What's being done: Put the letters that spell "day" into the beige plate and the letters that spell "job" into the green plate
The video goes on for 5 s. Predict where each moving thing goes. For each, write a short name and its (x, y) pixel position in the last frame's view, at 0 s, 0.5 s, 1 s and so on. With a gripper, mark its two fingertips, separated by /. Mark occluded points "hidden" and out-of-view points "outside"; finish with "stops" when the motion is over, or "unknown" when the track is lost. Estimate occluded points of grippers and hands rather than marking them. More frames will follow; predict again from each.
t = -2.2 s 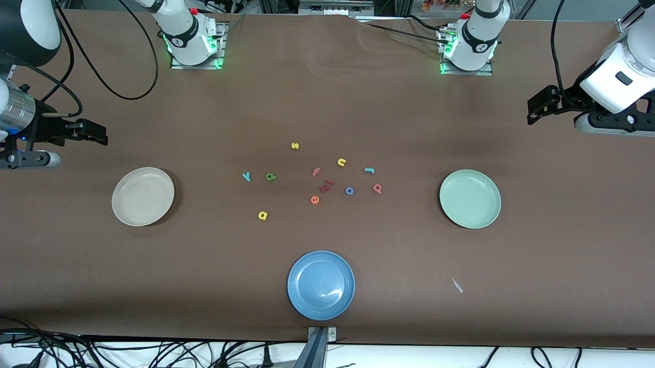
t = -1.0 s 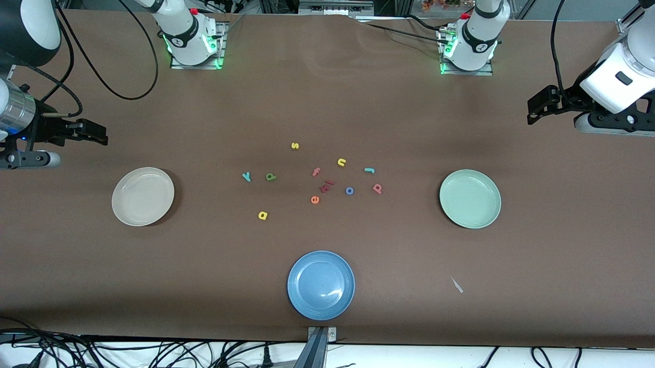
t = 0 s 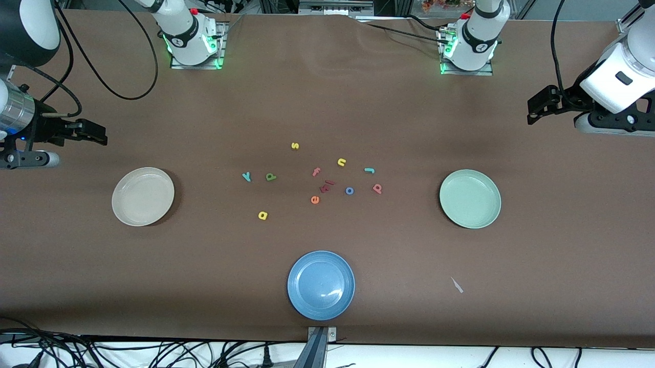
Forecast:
robot's left gripper: (530, 120)/(573, 123) (530, 120)/(573, 123) (530, 120)/(573, 123) (530, 120)/(573, 123) (530, 120)/(573, 123) (530, 120)/(572, 123) (530, 120)/(572, 123) (530, 120)/(572, 123) (527, 120)/(570, 123) (478, 130)/(519, 138) (442, 156)/(477, 167)
robot's right gripper: (65, 142)/(105, 141) (65, 142)/(104, 141) (67, 143)/(106, 142) (68, 143)/(106, 142) (68, 143)/(106, 142) (68, 143)/(106, 142) (68, 143)/(107, 142) (70, 143)/(109, 142) (72, 144)/(110, 142) (76, 144)/(114, 142) (85, 144)/(123, 141)

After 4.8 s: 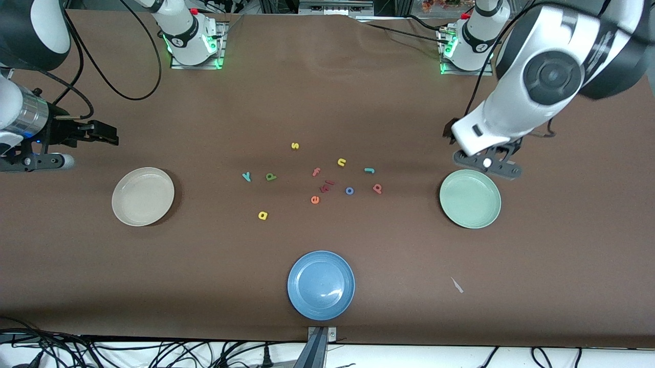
robot's left gripper: (453, 141)/(490, 151) (416, 174)/(448, 185) (408, 174)/(439, 183) (408, 174)/(439, 183) (406, 174)/(437, 182) (405, 174)/(436, 182) (405, 174)/(435, 182) (404, 174)/(435, 182) (403, 176)/(434, 183) stops
robot's right gripper: (78, 144)/(116, 142) (107, 144)/(144, 138) (143, 155)/(178, 148) (174, 166)/(207, 158) (210, 180)/(239, 172) (216, 181)/(244, 173) (218, 181)/(244, 172) (222, 181)/(248, 170) (229, 185)/(253, 173) (230, 184)/(252, 173) (236, 182)/(254, 173)

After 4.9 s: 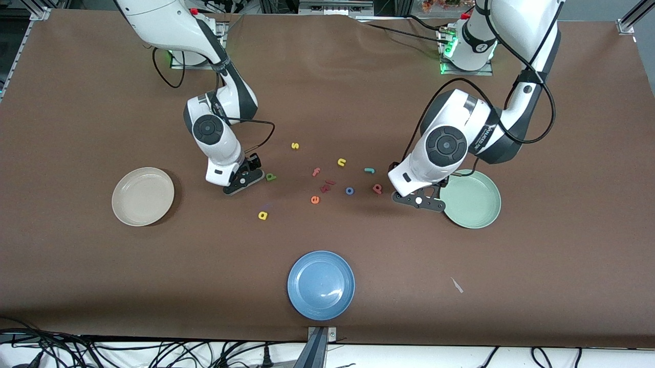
robot's right gripper: (235, 182)/(253, 172) (240, 181)/(252, 175) (243, 180)/(249, 177) (240, 181)/(245, 178) (213, 185)/(219, 183) (177, 188)/(183, 187) (143, 187)/(149, 187) (137, 190)/(151, 189) (151, 189)/(179, 188) (196, 180)/(223, 182) (234, 170)/(261, 173)

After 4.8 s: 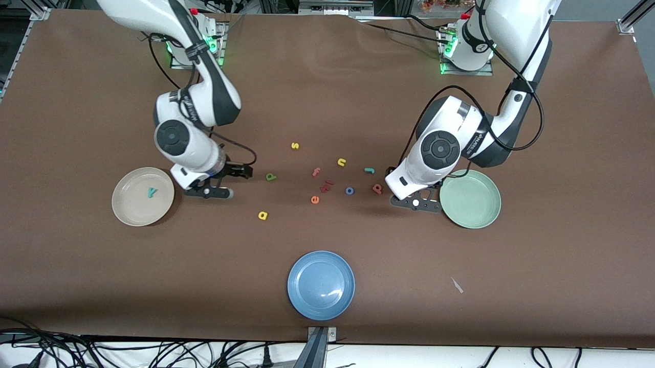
robot's left gripper: (395, 180)/(423, 185) (395, 180)/(423, 185) (395, 180)/(423, 185) (384, 180)/(411, 184) (374, 180)/(398, 184) (366, 181)/(386, 185) (367, 183)/(385, 186) (371, 187)/(381, 189) (373, 189)/(381, 190) (407, 198)/(417, 200) (460, 200)/(469, 203)
robot's right gripper: (217, 174)/(245, 176) (243, 171)/(270, 174) (258, 176)/(284, 178) (260, 179)/(284, 181) (260, 180)/(281, 181) (262, 180)/(279, 182) (264, 179)/(279, 180) (266, 178)/(279, 180) (267, 178)/(278, 179) (241, 182)/(252, 182) (178, 191)/(189, 189)

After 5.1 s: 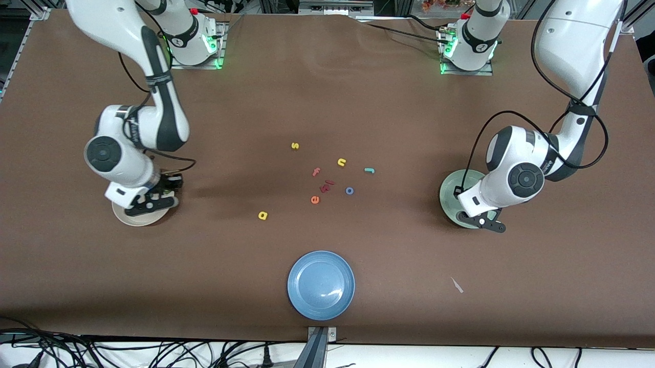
robot's left gripper: (462, 200)/(471, 203) (463, 204)/(475, 208) (426, 187)/(454, 196) (374, 161)/(403, 161) (363, 161)/(386, 149) (358, 170)/(370, 148) (364, 177)/(369, 162) (363, 170)/(364, 167) (369, 171)/(370, 168) (397, 182)/(399, 180) (436, 193)/(438, 190)
robot's right gripper: (161, 192)/(173, 189) (136, 192)/(156, 188) (164, 195)/(192, 190) (201, 194)/(229, 193) (237, 199)/(264, 199) (249, 209)/(274, 214) (249, 212)/(273, 218) (251, 212)/(271, 217) (257, 214)/(266, 216) (256, 214)/(264, 215) (207, 210)/(216, 209)

